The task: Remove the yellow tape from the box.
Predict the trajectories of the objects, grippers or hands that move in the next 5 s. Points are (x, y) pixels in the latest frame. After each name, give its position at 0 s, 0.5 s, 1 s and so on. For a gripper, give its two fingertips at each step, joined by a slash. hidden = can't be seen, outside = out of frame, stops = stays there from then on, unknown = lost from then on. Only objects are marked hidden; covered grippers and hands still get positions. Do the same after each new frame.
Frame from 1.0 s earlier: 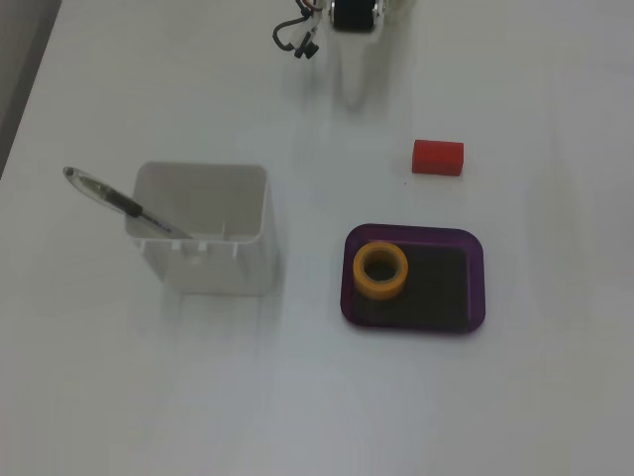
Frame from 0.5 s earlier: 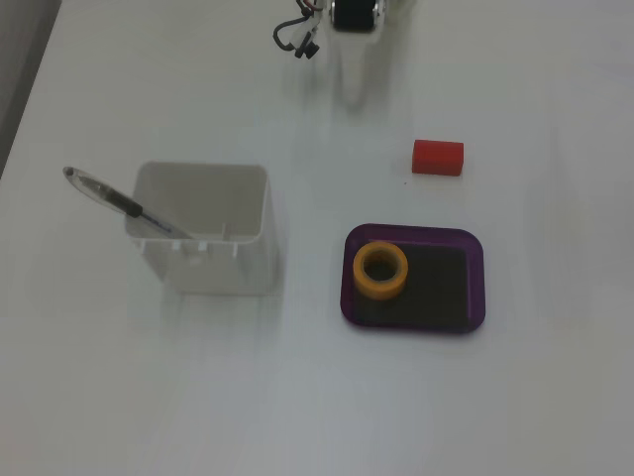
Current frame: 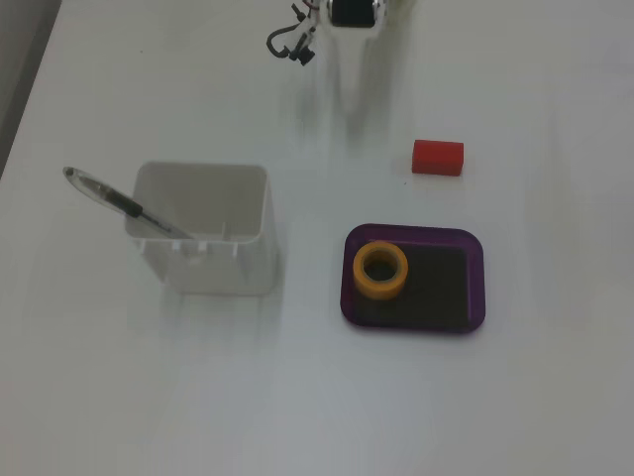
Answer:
yellow tape roll: (380, 270) (380, 270) (380, 270) (380, 270) (379, 271) (376, 272) (376, 271) (378, 268) (387, 241) (389, 147) (388, 83)
shallow purple box: (413, 279) (413, 279) (413, 279) (413, 279) (412, 278) (410, 278) (410, 277) (407, 279) (401, 289) stops
gripper: (348, 103)/(348, 103) (346, 71)/(347, 71) (393, 141)/(401, 154) (375, 235)/(380, 253) (366, 240)/(370, 258) (368, 246)/(372, 261) (368, 246)/(372, 261) (377, 247)/(380, 260) (385, 242)/(385, 242) (390, 154)/(391, 155) (379, 96)/(380, 96)

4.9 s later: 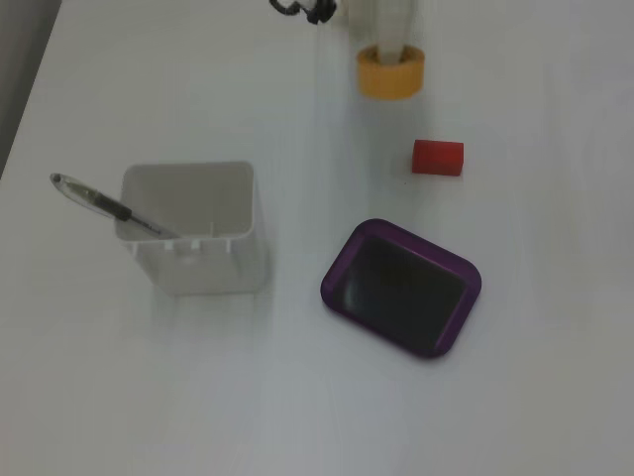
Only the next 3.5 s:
yellow tape roll: (390, 71) (379, 132) (376, 146) (364, 146) stops
gripper: (384, 77)/(385, 78) (375, 125)/(375, 125) (373, 123)/(374, 125) (338, 100)/(338, 107) (348, 61)/(347, 63) (351, 95)/(349, 98) stops

